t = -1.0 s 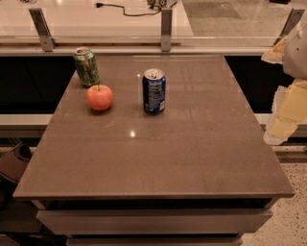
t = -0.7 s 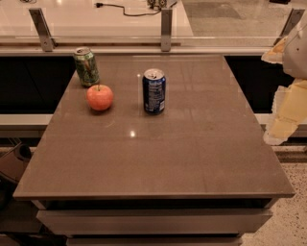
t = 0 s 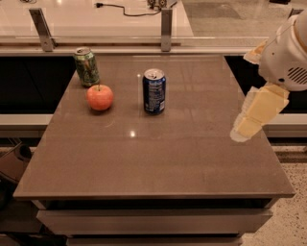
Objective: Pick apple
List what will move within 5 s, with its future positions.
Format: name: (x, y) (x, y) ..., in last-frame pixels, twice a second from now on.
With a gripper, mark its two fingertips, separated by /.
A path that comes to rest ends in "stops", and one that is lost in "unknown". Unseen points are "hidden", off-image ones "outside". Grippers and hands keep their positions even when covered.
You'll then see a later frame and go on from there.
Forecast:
robot gripper: (237, 137)/(246, 57) (199, 138)/(216, 62) (166, 137)/(187, 66) (150, 144)/(165, 73) (136, 149)/(147, 76) (126, 144)/(135, 72) (123, 139)/(133, 71) (117, 131)/(129, 66) (107, 126)/(121, 63) (99, 126)/(114, 69) (97, 125)/(112, 73)

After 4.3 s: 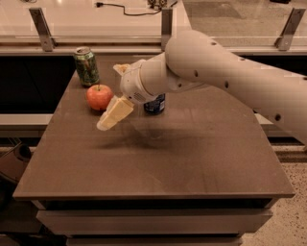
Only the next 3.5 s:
red apple: (100, 98) (100, 98) (100, 98) (98, 98) (94, 101) (93, 99) (93, 96) (93, 95)
robot gripper: (100, 126)/(115, 67) (98, 125)/(113, 72) (95, 124)/(110, 76) (93, 121)/(106, 82) (92, 114)/(100, 89) (92, 112)/(100, 87) (92, 110)/(99, 84) (92, 108)/(99, 83)

